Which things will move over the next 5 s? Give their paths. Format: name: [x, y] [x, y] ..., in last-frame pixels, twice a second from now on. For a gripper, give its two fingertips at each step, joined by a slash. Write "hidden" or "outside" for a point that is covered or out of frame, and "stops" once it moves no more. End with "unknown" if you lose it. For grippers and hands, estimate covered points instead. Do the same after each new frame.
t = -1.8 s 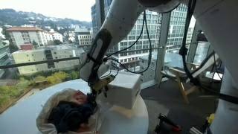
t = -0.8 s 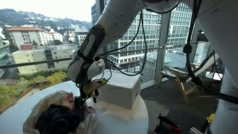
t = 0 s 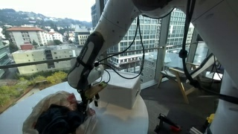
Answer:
white plastic bag with red logo: [60, 116] [61, 117] [62, 116] [70, 114] [79, 111] [88, 110] [90, 111] [92, 111] stops
dark navy clothing: [60, 120] [61, 120] [62, 120] [70, 117] [77, 113] [84, 110] [86, 112] [88, 114] stops
gripper: [97, 106]/[87, 115] [95, 110]/[89, 116] [93, 112]/[92, 113] [98, 102]/[98, 102] [103, 92]/[103, 92] [107, 86]/[107, 86] [108, 98]/[108, 98] [104, 89]/[98, 93] [90, 91]/[78, 97] [83, 105]/[73, 111] [83, 111]/[73, 119]

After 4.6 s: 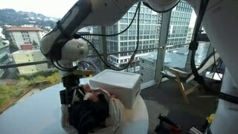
dark navy clothing: [89, 114] [89, 114] [89, 114] [89, 114] [90, 113] [91, 113] [91, 112] [91, 112] [90, 109] [89, 108] [87, 113]
gripper: [83, 105]/[73, 111] [82, 115]/[72, 123] [83, 131]/outside [89, 130]/outside [95, 125]/outside [98, 125]/outside [97, 127]/[96, 131] [93, 131]/[93, 131] [85, 119]/[85, 119] [79, 105]/[79, 105] [83, 109]/[83, 109]

